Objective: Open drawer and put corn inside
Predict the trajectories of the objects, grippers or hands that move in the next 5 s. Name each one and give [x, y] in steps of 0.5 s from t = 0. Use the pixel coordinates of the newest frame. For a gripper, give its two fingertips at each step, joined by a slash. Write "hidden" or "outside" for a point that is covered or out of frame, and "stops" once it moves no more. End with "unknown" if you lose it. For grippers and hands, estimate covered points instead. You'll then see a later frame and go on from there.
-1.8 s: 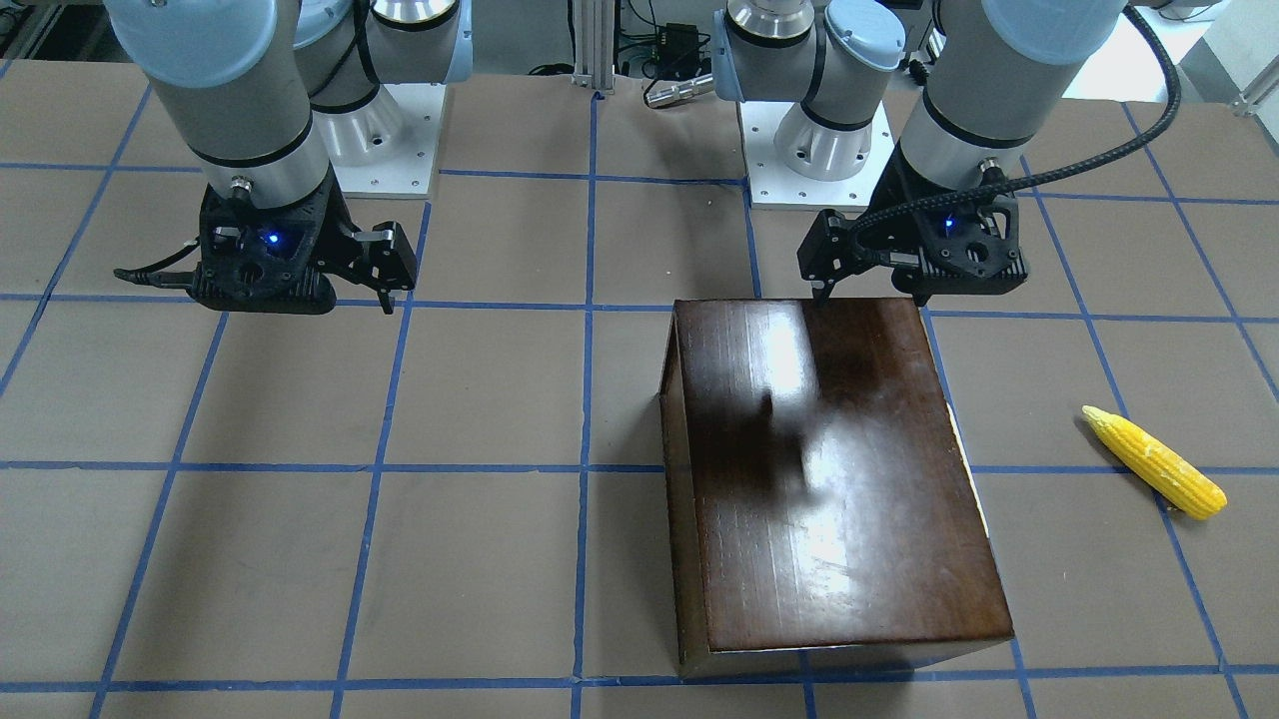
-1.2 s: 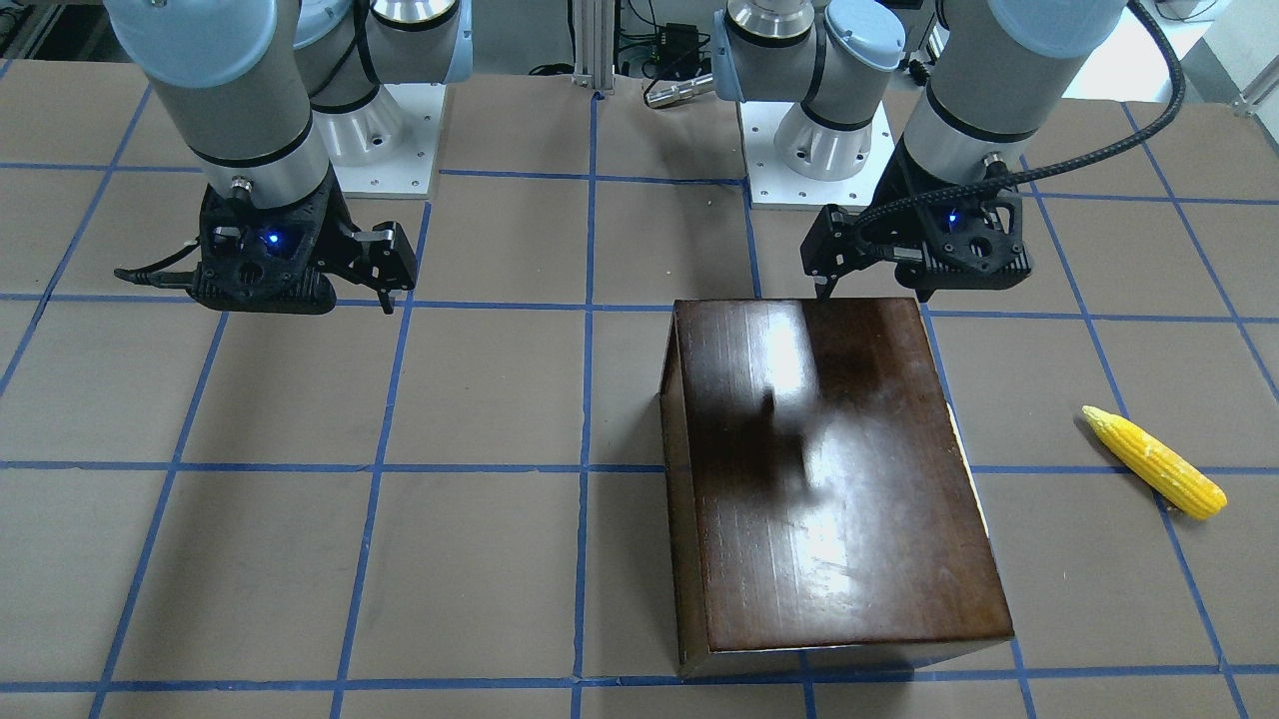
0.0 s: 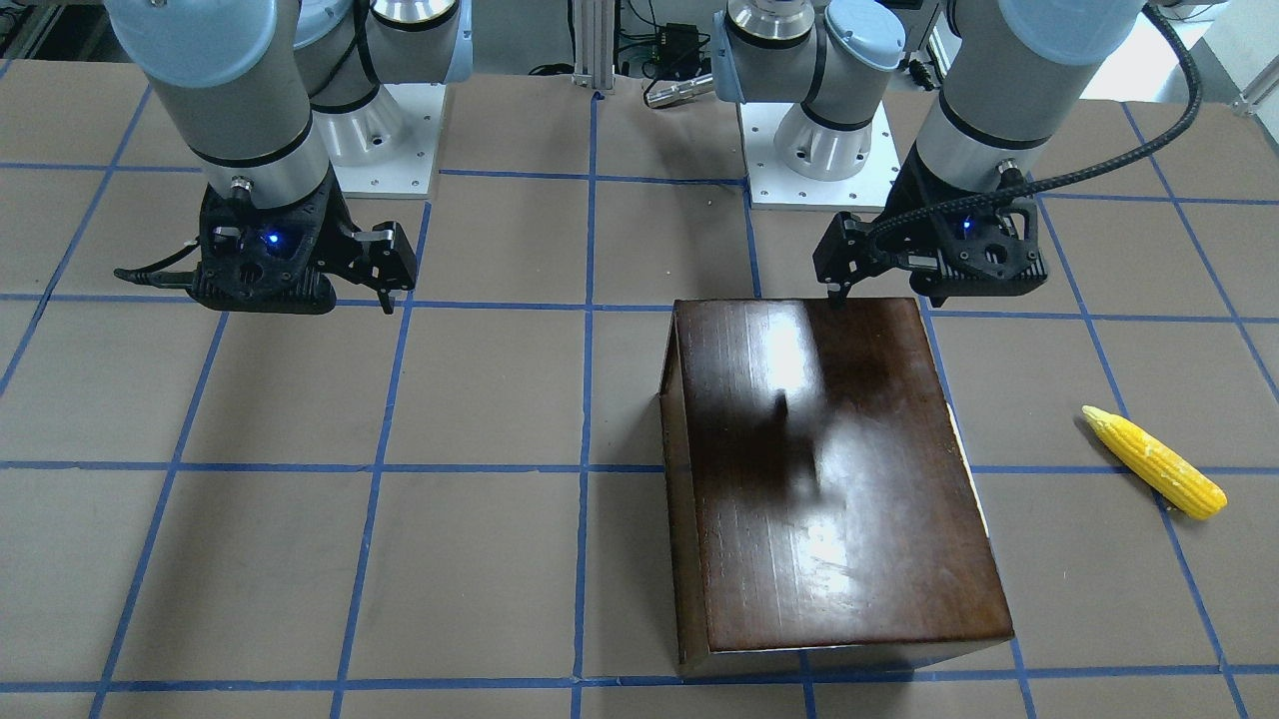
robot's left gripper: [925, 302]/[834, 303] [925, 303]/[835, 305] [927, 301]/[836, 304] [969, 313]/[880, 319] [1076, 340]/[987, 339] [1124, 394]/[1043, 385] [1096, 449]/[1022, 435] [1055, 474]/[989, 454] [1038, 476]/[979, 461] [1031, 473]/[976, 464] [1012, 468]/[961, 460]

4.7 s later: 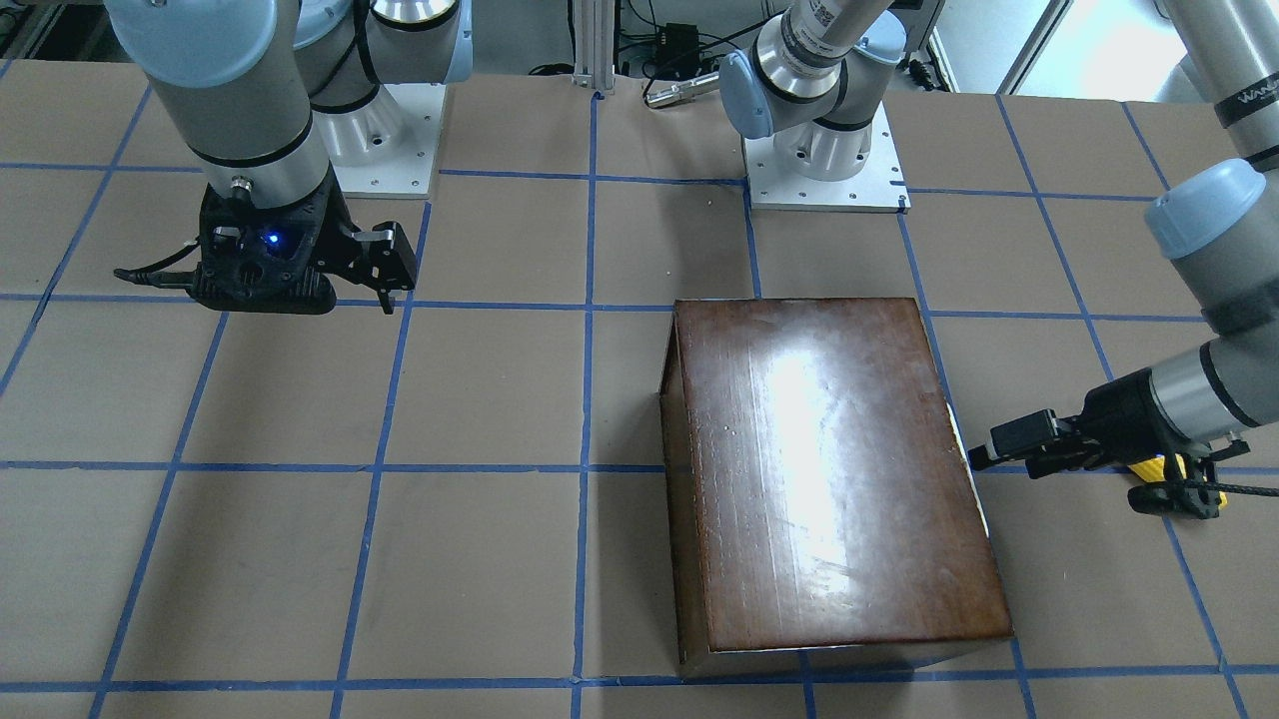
wooden drawer: hidden hidden hidden hidden hidden hidden [859, 469] [868, 469] [883, 469] [892, 469] [904, 471]
robot's left gripper: [1023, 470]/[970, 462] [1007, 468]/[956, 460] [998, 468]/[949, 460] [987, 467]/[939, 459] [980, 466]/[933, 459] [987, 469]/[940, 462] [998, 470]/[952, 463] [1010, 470]/[965, 464] [1021, 469]/[977, 464] [1035, 469]/[992, 464] [1048, 473]/[1004, 467]

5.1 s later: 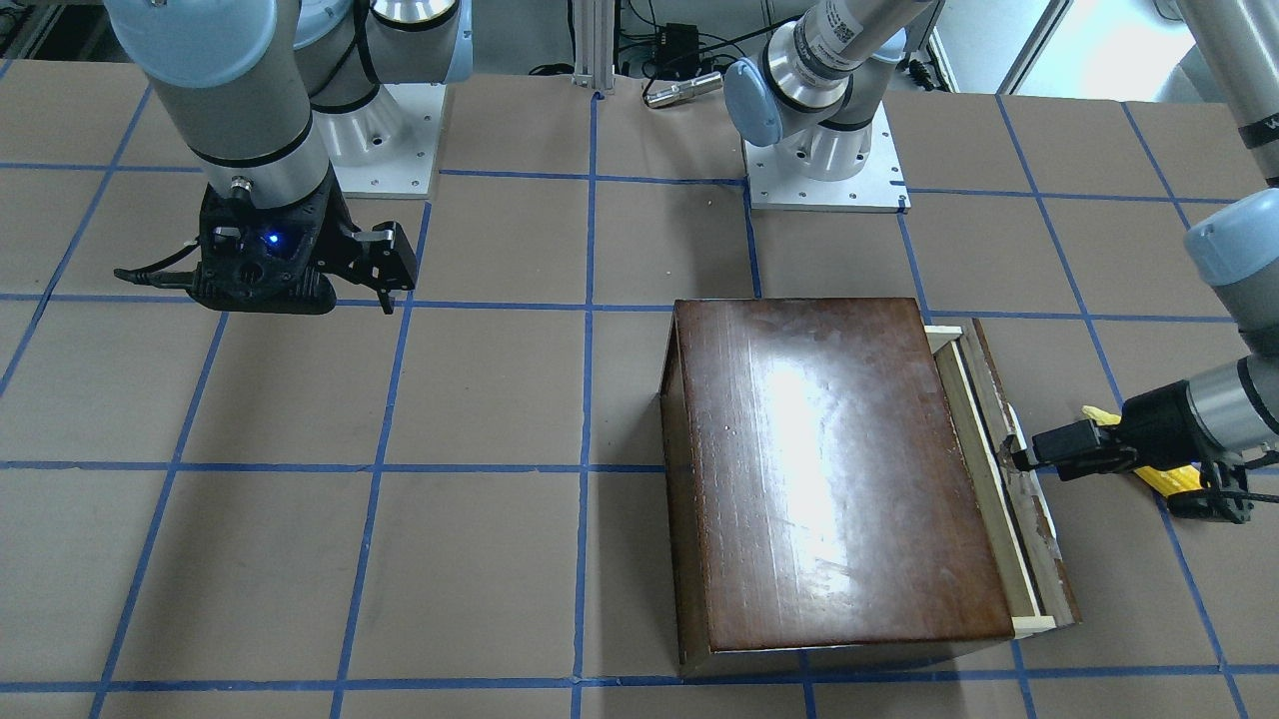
wooden drawer: [907, 471] [923, 471] [939, 471] [953, 471] [962, 472] stops
robot's left gripper: [1053, 473]/[1007, 467] [1067, 470]/[1022, 464] [1079, 468]/[1034, 464] [1091, 466]/[1045, 462] [1107, 472]/[1059, 466] [1119, 471]/[1069, 464] [1158, 451]/[1108, 450] [1234, 437]/[1188, 452] [1253, 453]/[1205, 479] [1209, 451]/[1170, 486] [1192, 444]/[1153, 481]

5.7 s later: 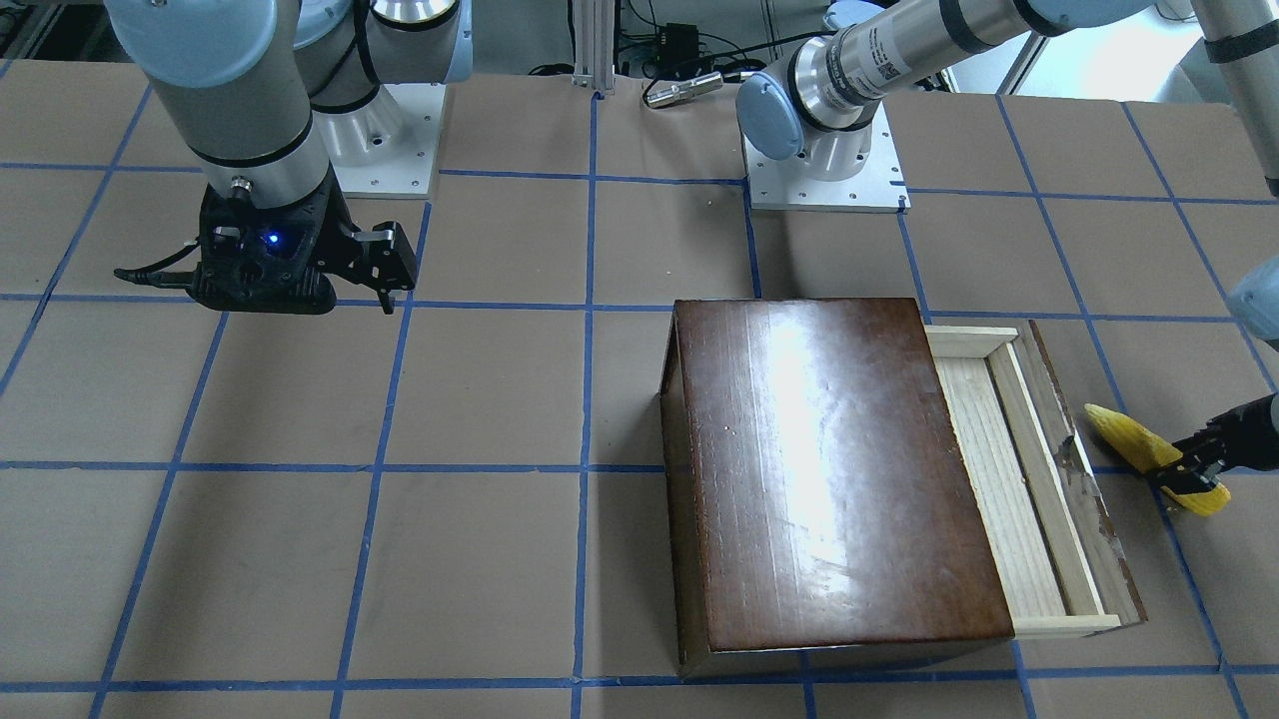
yellow corn cob: [1159, 459] [1190, 463] [1213, 452] [1214, 442] [1141, 443] [1093, 457] [1050, 474] [1019, 486] [1012, 490] stops
robot's left gripper: [1179, 449]/[1150, 482] [1197, 464]/[1180, 481] [1263, 465]/[1239, 479] [1245, 448]/[1225, 454] [1150, 448]/[1127, 451] [1072, 466]/[1050, 467] [1035, 480]/[1015, 481] [1019, 498]/[1001, 497] [1046, 493]/[984, 491] [1083, 460]/[998, 458] [1042, 419]/[941, 404]

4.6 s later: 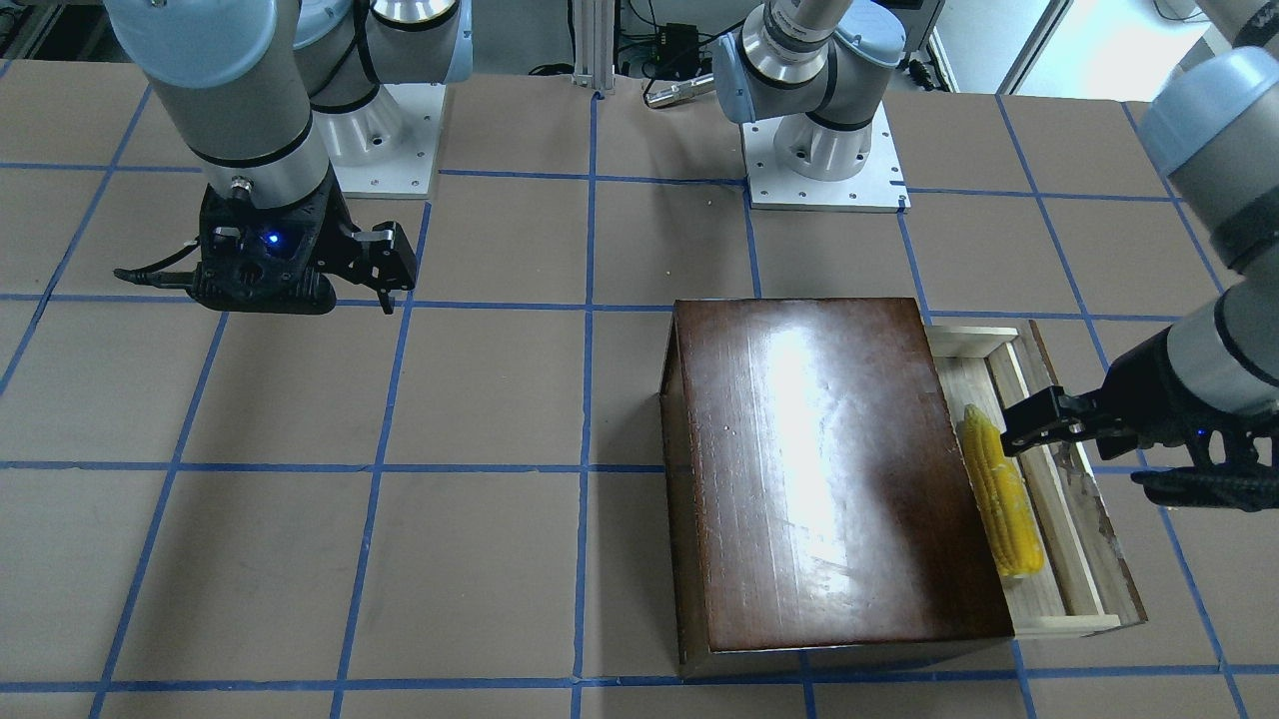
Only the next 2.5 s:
robot's left gripper: [1089, 451]/[1001, 448] [1023, 414]/[920, 397] [897, 364]/[797, 347] [879, 317]/[784, 301] [894, 278]/[803, 267] [903, 260]/[813, 254]

